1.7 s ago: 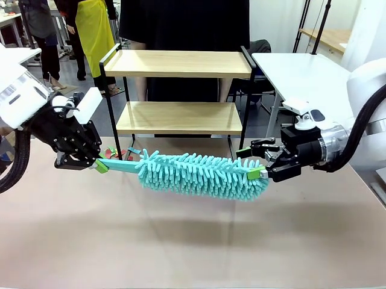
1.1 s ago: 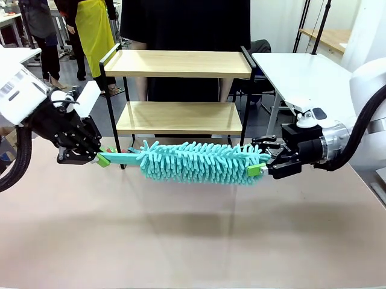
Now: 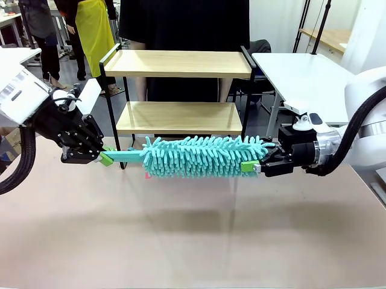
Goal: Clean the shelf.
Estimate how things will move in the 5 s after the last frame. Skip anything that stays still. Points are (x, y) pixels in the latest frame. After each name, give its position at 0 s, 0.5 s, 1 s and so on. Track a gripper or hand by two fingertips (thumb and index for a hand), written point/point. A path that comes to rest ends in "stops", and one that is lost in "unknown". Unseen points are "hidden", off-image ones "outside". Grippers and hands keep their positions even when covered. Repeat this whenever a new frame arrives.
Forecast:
turquoise microfiber duster: (187, 157) (187, 156) (187, 156) (187, 156) (187, 157) (187, 157) (187, 157) (192, 93) (260, 27) (326, 16) (337, 48)
robot's left gripper: (111, 163)/(113, 159) (111, 163)/(112, 159) (111, 163)/(112, 159) (108, 166)/(113, 154) (102, 161)/(109, 140) (55, 135)/(65, 110) outside/(15, 118) stops
robot's right gripper: (232, 153)/(237, 164) (230, 155)/(232, 159) (231, 155)/(232, 158) (231, 156)/(232, 159) (231, 156)/(232, 159) (231, 156)/(232, 159) (231, 156)/(232, 159) (235, 120)/(237, 122) (300, 11)/(299, 12) (360, 16)/(356, 17) (359, 60)/(355, 60)

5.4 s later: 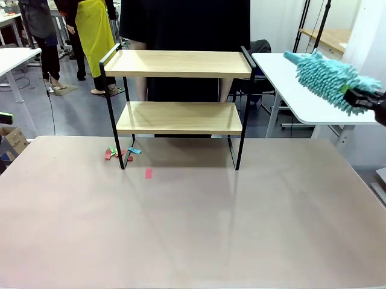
turquoise microfiber duster: (332, 81) (329, 88) (329, 88) (328, 88) (328, 87) (328, 88) (327, 88) (330, 84) hidden hidden hidden
human hand on the right: outside outside (267, 117)/(258, 126) (287, 83)/(278, 96) (301, 61)/(290, 77) (300, 64)/(290, 78) (300, 64)/(289, 79) (303, 62)/(292, 77) (290, 68)/(281, 81) (266, 82)/(259, 90) (242, 95)/(237, 99)
robot's right gripper: (347, 89)/(343, 89) (344, 95)/(340, 95) (344, 95)/(340, 95) (344, 95)/(340, 95) (344, 95)/(340, 95) (353, 97)/(335, 95) (356, 90)/(340, 86) outside outside outside outside

